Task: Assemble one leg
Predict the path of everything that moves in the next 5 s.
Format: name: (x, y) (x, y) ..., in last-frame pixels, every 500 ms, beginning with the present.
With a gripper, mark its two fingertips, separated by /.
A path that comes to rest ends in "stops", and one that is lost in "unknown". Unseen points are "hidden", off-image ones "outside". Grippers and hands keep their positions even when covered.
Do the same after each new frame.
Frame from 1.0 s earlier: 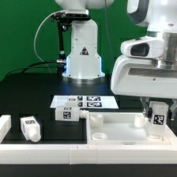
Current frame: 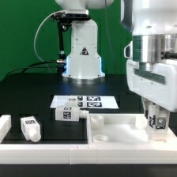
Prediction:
gripper: (151, 119)/(158, 123) (148, 118)/(162, 124) (144, 118)/(175, 122) (145, 119)/outside (152, 120)/(167, 121) (155, 119)/(164, 124) (157, 120)/(164, 125) (146, 118)/(175, 124) (142, 120)/(175, 122) (151, 120)/(165, 123) (153, 119)/(161, 123)

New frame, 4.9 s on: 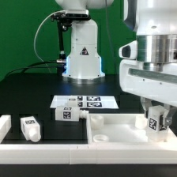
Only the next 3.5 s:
gripper: (152, 119)/(163, 123) (157, 119)/(159, 124) (149, 117)/(168, 125) (143, 119)/(173, 124) (149, 120)/(169, 123) (153, 120)/(162, 124) (159, 120)/(159, 125) (163, 113)/(165, 121)

